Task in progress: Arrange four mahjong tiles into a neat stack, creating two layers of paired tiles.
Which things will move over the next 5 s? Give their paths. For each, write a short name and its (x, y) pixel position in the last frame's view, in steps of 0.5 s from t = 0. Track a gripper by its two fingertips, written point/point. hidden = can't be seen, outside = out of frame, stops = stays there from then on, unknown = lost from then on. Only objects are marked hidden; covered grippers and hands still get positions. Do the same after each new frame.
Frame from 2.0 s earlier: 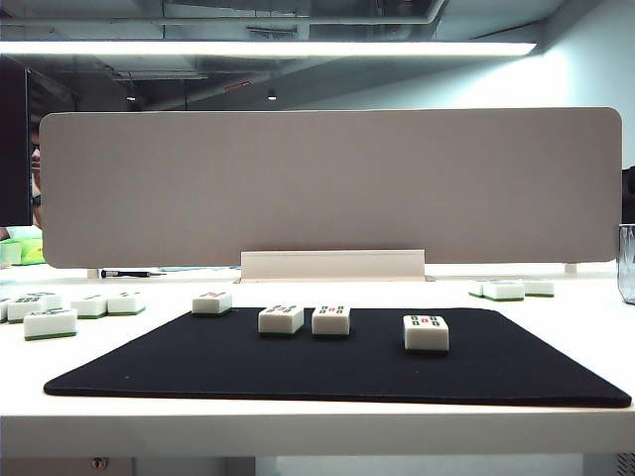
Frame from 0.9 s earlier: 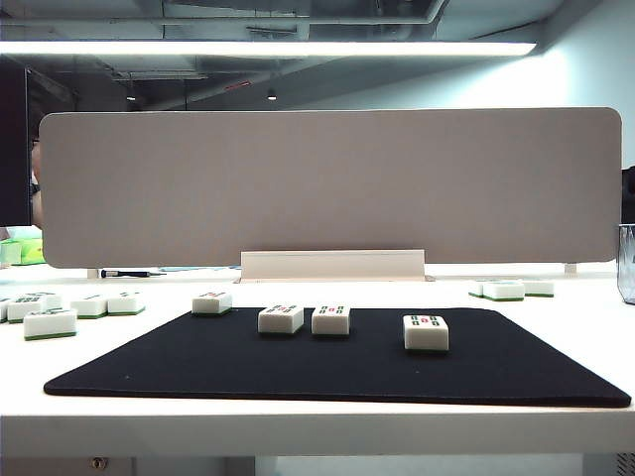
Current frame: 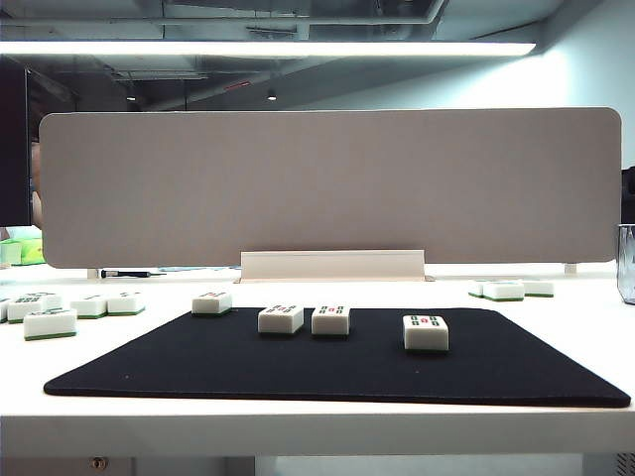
robot's left gripper: outside outside outside outside outside (62, 45)/(65, 43) (198, 92)/(200, 90) (282, 143)/(285, 142) (369, 191)/(371, 190) (403, 250)/(407, 251) (421, 301)/(430, 318)

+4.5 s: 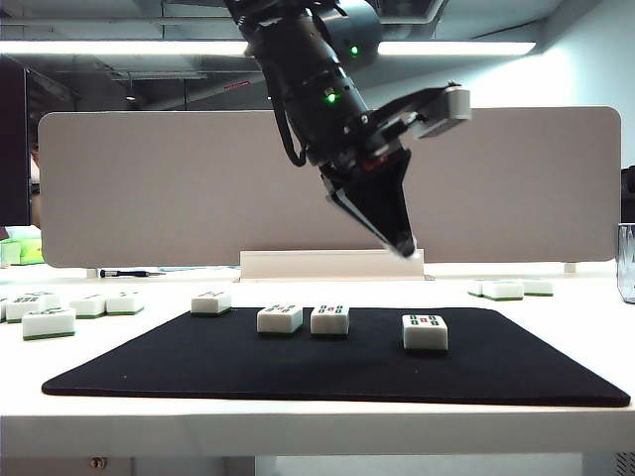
white and green mahjong tile: (426, 333) (426, 334) (427, 334) (403, 265) (337, 269) (329, 289) (329, 298) stops
robot's left gripper: (402, 251)/(407, 251) (421, 301)/(430, 319) (421, 323)/(430, 351) (395, 260)/(401, 275) (329, 260)/(327, 272) (327, 288)/(324, 300) (332, 294)/(329, 306) (325, 270)/(321, 288) (281, 267)/(283, 287) (305, 247)/(324, 265) (222, 264)/(249, 281)

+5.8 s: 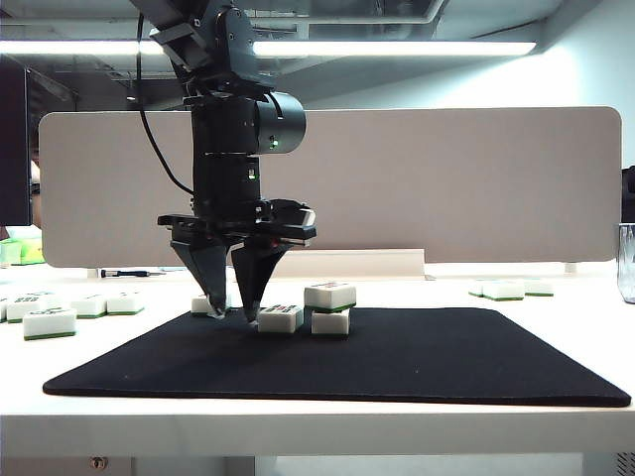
white and green mahjong tile: (280, 320) (294, 320) stops
robot's left gripper: (218, 309)/(248, 317) (238, 312)/(268, 316) (220, 308)/(249, 317) (282, 277)/(287, 278) (304, 278)/(307, 278) (305, 282)/(309, 282) (250, 268)/(253, 269) (199, 251)/(238, 257) (219, 251)/(234, 269) (198, 272)/(193, 291) (209, 288)/(201, 308)

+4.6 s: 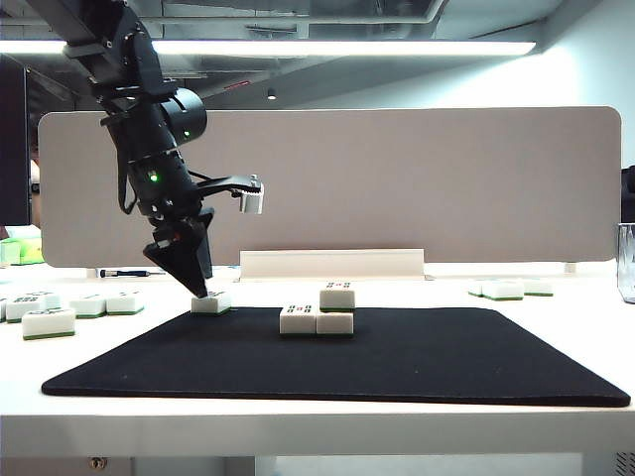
white and green mahjong tile: (211, 303) (211, 303) (212, 302) (212, 302) (213, 302) (215, 301) (241, 286) (285, 260) (285, 268) (282, 290) (294, 293)
robot's left gripper: (206, 274)/(200, 293) (211, 288)/(204, 306) (219, 287)/(214, 301) (220, 290)/(212, 312) (224, 291)/(216, 315) (221, 299)/(221, 311) (227, 241)/(233, 249) (298, 248)/(300, 257) (287, 261)/(288, 268) (287, 289)/(287, 297) (298, 291)/(299, 298)

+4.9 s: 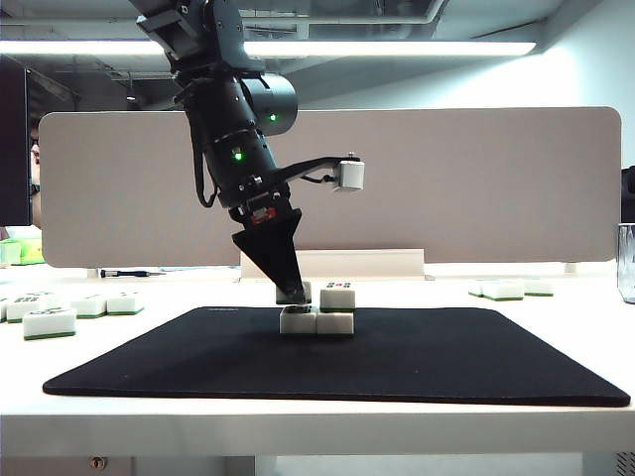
robot's left gripper: (298, 288)/(299, 295) (306, 293)/(307, 301) (304, 293)/(304, 303) (302, 293)/(303, 308) (300, 293)/(303, 310) (268, 181)/(275, 187) (162, 27)/(164, 27) (117, 18)/(119, 18) (101, 22)/(104, 21) (103, 22)/(107, 21) (59, 19)/(63, 18)

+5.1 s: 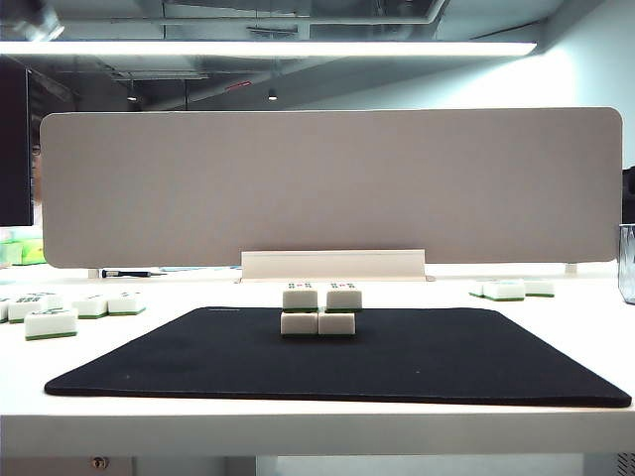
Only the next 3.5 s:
robot's left gripper: (45, 31)/(49, 31) outside outside outside stops

